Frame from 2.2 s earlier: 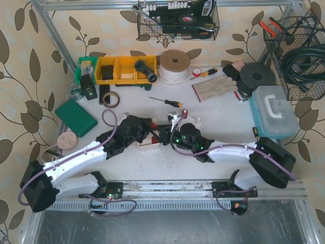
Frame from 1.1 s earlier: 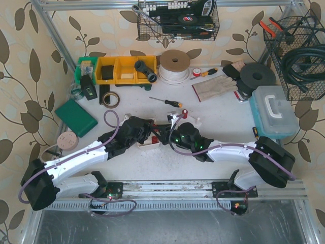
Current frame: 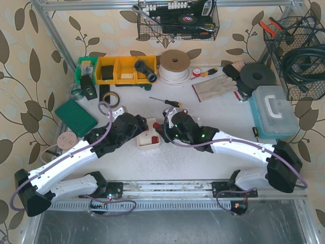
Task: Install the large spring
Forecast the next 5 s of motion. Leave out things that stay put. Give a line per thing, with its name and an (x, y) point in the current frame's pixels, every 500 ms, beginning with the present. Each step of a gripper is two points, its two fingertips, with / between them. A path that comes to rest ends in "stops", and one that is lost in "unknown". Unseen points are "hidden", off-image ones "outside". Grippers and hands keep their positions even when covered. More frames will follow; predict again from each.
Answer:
large red spring: (157, 126) (171, 118) hidden hidden (200, 116) (199, 117) (198, 118) (197, 118) stops
robot's left gripper: (132, 128)/(145, 120) (132, 131)/(147, 130) (138, 129)/(152, 129) stops
robot's right gripper: (157, 129)/(161, 127) (179, 118)/(184, 116) (195, 113)/(200, 112) (200, 114)/(205, 113) (199, 118)/(204, 116) (198, 118)/(203, 117) (196, 119)/(201, 117) (195, 119)/(199, 118) (193, 119)/(198, 117) (192, 119)/(199, 116) (193, 108)/(201, 106)

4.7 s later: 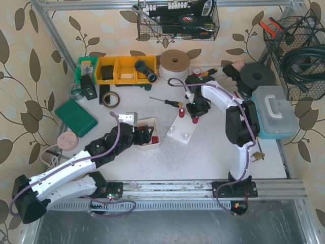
robot's left gripper: (137, 128)/(153, 128) (137, 130)/(152, 130) (141, 129)/(155, 127) (142, 135)/(155, 133) (142, 140)/(154, 138) (145, 141)/(156, 140) (147, 143)/(157, 142) (150, 142)/(155, 142) (151, 135)/(156, 135) (146, 133)/(152, 132) (145, 138)/(151, 136)
robot's right gripper: (192, 118)/(199, 116) (196, 99)/(204, 98) (185, 117)/(192, 116) (181, 115)/(193, 114) (186, 114)/(199, 114) stops

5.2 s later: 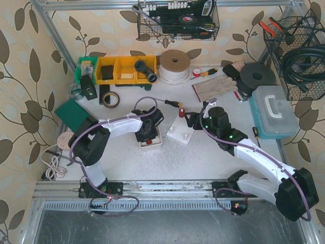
large red spring: (148, 141) (149, 141) (150, 140) (150, 140) (150, 140) (149, 136) (147, 131) (148, 130) (153, 127) (160, 124) (162, 124)
robot's left gripper: (145, 139)/(151, 137) (146, 139)/(151, 137) (145, 138)/(154, 135) (146, 136)/(154, 134) (146, 137)/(152, 136) (145, 135)/(150, 134) (142, 127)/(148, 125) (144, 126)/(149, 123) (149, 125)/(152, 121) (158, 122)/(159, 117) (160, 122)/(162, 117)
robot's right gripper: (185, 114)/(198, 115) (185, 114)/(198, 115) (185, 114)/(198, 115) (185, 114)/(198, 115) (185, 114)/(198, 115) (183, 115)/(196, 115) (169, 123)/(181, 119) (164, 129)/(173, 122) (159, 132)/(166, 126) (161, 129)/(166, 125) (162, 129)/(167, 125)

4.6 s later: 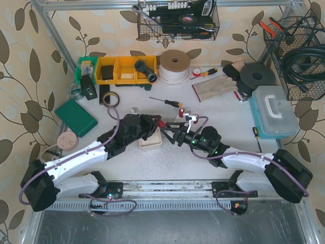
large red spring: (160, 124) (162, 124) (164, 124) (166, 125) (167, 125) (168, 125) (169, 124) (175, 123) (177, 125) hidden hidden
robot's left gripper: (158, 121)/(159, 117) (160, 122)/(162, 117) (162, 123)/(163, 119) (163, 123)/(165, 118) (164, 124)/(166, 119) (166, 124)/(168, 120) (162, 128)/(167, 118) (138, 130)/(151, 123) (138, 134)/(152, 134) (138, 134)/(152, 135) (135, 134)/(148, 135)
robot's right gripper: (161, 129)/(166, 125) (162, 129)/(167, 125) (163, 128)/(168, 125) (164, 128)/(169, 126) (165, 128)/(170, 125) (166, 128)/(169, 126) (167, 127)/(170, 126) (174, 123)/(178, 121) (177, 127)/(182, 125) (176, 127)/(180, 124) (175, 126)/(180, 123)

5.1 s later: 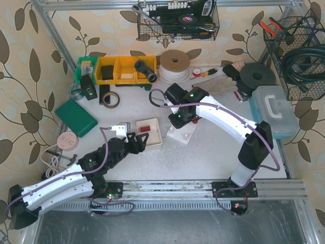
robot's left gripper: (135, 134)/(148, 134) (132, 133)/(144, 134) (131, 133)/(144, 134) (131, 133)/(144, 133) (130, 133)/(143, 133) (131, 133)/(144, 133) (131, 134)/(144, 133) (131, 135)/(145, 134) (120, 136)/(134, 133) (108, 137)/(124, 132) (109, 138)/(125, 133)
robot's right gripper: (175, 125)/(180, 122) (174, 127)/(179, 124) (171, 128)/(175, 125) (171, 130)/(175, 127) (171, 130)/(175, 127) (174, 131)/(177, 128) (175, 132)/(178, 129) (172, 131)/(182, 122) (155, 120)/(156, 119) (144, 128)/(145, 128) (141, 126)/(142, 126)

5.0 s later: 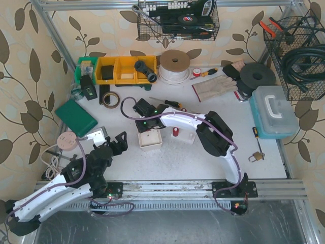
large red spring: (145, 129) hidden hidden hidden hidden (153, 133) (153, 133) (153, 129) (156, 111) (175, 109) (179, 109)
robot's left gripper: (109, 138)/(125, 133) (109, 137)/(125, 133) (109, 137)/(125, 132) (109, 137)/(125, 132) (109, 137)/(124, 132) (109, 137)/(125, 132) (109, 137)/(125, 132) (109, 138)/(124, 133) (132, 132)/(145, 131) (165, 125)/(171, 124) (171, 119)/(175, 117)
robot's right gripper: (141, 127)/(142, 126) (142, 127)/(146, 126) (144, 133)/(152, 129) (144, 135)/(154, 130) (144, 135)/(152, 130) (148, 134)/(155, 130) (150, 133)/(154, 130) (149, 129)/(153, 127) (152, 111)/(157, 111) (173, 104)/(176, 107) (179, 102)/(179, 106)

